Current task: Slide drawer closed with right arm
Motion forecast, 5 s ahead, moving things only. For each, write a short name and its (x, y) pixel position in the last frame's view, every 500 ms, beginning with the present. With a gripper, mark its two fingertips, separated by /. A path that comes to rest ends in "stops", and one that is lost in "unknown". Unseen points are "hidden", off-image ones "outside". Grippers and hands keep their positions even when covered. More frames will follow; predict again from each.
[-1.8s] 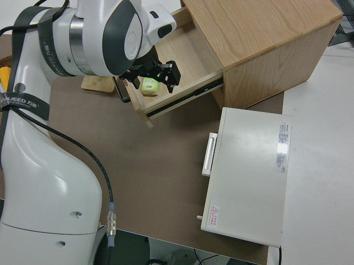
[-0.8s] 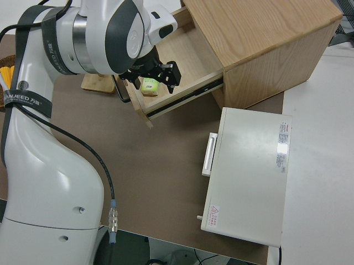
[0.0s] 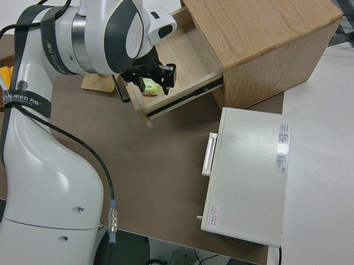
wooden drawer with black handle: (166, 64) (166, 64) (166, 64) (166, 64) (166, 64) (166, 64) (166, 64) (166, 64) (166, 64) (175, 60) (185, 55)
small green tissue pack: (151, 83) (151, 83) (151, 83) (151, 83) (151, 83) (151, 83) (151, 83) (151, 83) (151, 83) (160, 79) (170, 74)
black two-finger gripper: (142, 91)/(166, 94) (151, 94)/(156, 95) (145, 93)/(149, 94) (129, 93)/(132, 94) (105, 94)/(109, 93) (82, 95)/(85, 92) (84, 94)/(88, 92) (93, 93)/(97, 91) (102, 91)/(106, 90) (115, 89)/(119, 87) (129, 86)/(133, 84)

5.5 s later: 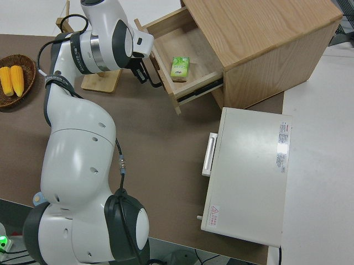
wooden drawer with black handle: (195, 51) (208, 45) (221, 39) (230, 35) (238, 31) stops
small green tissue pack: (180, 69) (194, 62) (207, 56) hidden hidden hidden hidden hidden hidden hidden hidden
black two-finger gripper: (142, 83)/(145, 81) (157, 80)/(161, 79) (173, 78)/(177, 76) (183, 78)/(187, 76) (192, 78)/(196, 77) (180, 78)/(184, 78) (168, 79)/(171, 79) (157, 80)/(160, 80) (148, 84)/(151, 84) (140, 87)/(145, 88) (138, 89)/(153, 91)

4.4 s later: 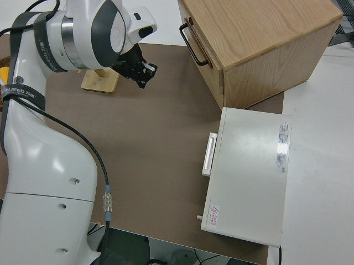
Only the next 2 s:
black two-finger gripper: (141, 87)/(144, 88) (138, 88)/(152, 91) (136, 90)/(160, 94) (133, 90)/(164, 95) (130, 88)/(161, 93)

